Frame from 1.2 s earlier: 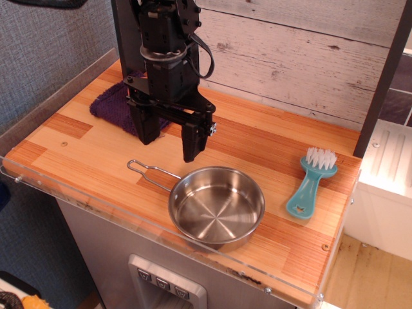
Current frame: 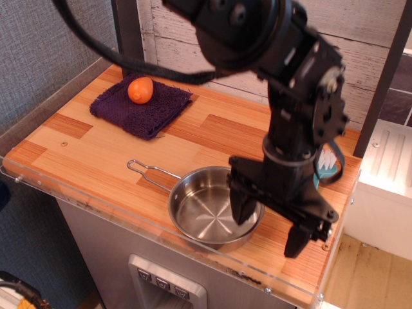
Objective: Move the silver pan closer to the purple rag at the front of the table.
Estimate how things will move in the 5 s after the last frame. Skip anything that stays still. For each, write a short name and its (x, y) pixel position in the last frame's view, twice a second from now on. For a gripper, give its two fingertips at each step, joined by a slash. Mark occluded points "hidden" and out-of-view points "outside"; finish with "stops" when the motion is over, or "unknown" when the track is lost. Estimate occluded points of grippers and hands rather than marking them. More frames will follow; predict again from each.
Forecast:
silver pan: (213, 207) (218, 207) (220, 206) (199, 197) (133, 167) (74, 137) (82, 135) (100, 149) (96, 157) (95, 161) (98, 162)
black robot gripper: (240, 223)/(290, 256) (244, 236)/(278, 259) (247, 237)/(263, 249) (232, 227)/(240, 237) (169, 185)/(179, 192) (101, 148)/(110, 155) (105, 154)/(112, 161) (122, 172)/(130, 179) (117, 179)/(131, 188) (109, 180)/(139, 194) (121, 167)/(160, 183)

